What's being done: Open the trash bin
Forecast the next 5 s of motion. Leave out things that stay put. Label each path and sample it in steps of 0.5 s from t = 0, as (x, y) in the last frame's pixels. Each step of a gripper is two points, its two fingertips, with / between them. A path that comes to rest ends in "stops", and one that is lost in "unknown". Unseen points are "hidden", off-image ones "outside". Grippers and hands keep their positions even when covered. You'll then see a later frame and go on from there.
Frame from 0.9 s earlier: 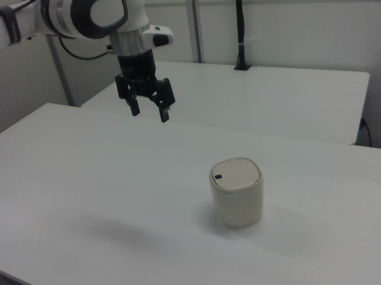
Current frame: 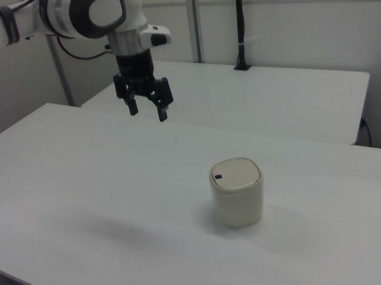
cream trash bin lid: (238, 173) (238, 173) (238, 173) (238, 173) (238, 173) (238, 173) (238, 173) (238, 173) (240, 168) (244, 162) (248, 155)
gripper: (164, 120)/(137, 114) (164, 120)/(138, 114) (168, 118)/(141, 113) (162, 124)/(137, 119) (156, 128)/(146, 127) (178, 137)/(178, 137) (220, 155)/(220, 154) (232, 175)/(231, 174) (232, 176)/(232, 176) (206, 144)/(205, 143) (151, 123)/(134, 117)

